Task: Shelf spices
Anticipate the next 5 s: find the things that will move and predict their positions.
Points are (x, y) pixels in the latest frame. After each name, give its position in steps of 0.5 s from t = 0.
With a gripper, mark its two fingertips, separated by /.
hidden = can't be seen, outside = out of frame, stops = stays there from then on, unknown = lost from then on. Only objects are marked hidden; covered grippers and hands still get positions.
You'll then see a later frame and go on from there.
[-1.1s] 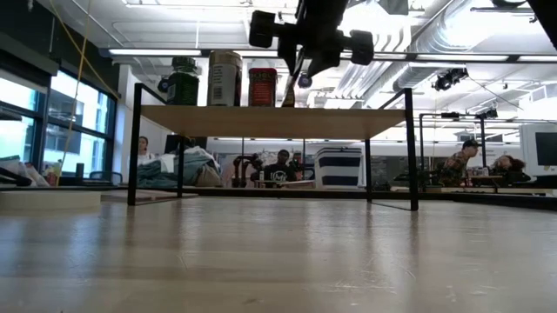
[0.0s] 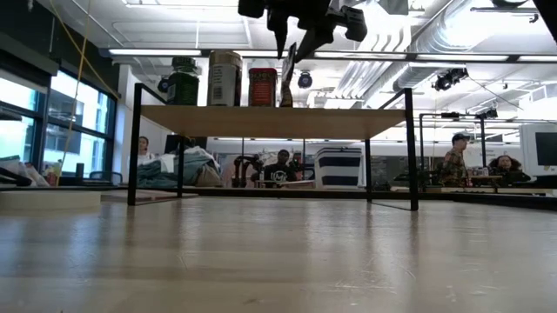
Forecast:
robot's left gripper: outside outside outside outside (195, 13)/(195, 13) (170, 47)/(170, 47) (156, 46)/(156, 46) (136, 38)/(136, 38) (143, 71)/(143, 71) (145, 75)/(145, 75) (146, 76)/(146, 76)
robot's right gripper: (282, 57)/(297, 60) (285, 33)/(300, 38) outside outside outside outside (363, 8)/(363, 8) outside outside (413, 56)/(413, 56) (417, 121)/(417, 121)

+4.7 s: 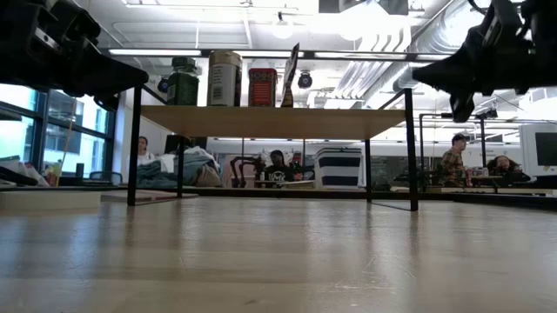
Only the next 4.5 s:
robot's left gripper: (146, 76)/(146, 76) (146, 76)/(146, 76) (141, 73)/(141, 73) (133, 62)/(133, 62) stops
robot's right gripper: (411, 74)/(411, 74) (426, 146)/(426, 146) (425, 133)/(425, 133) (430, 74)/(430, 74) (432, 78)/(432, 78) stops

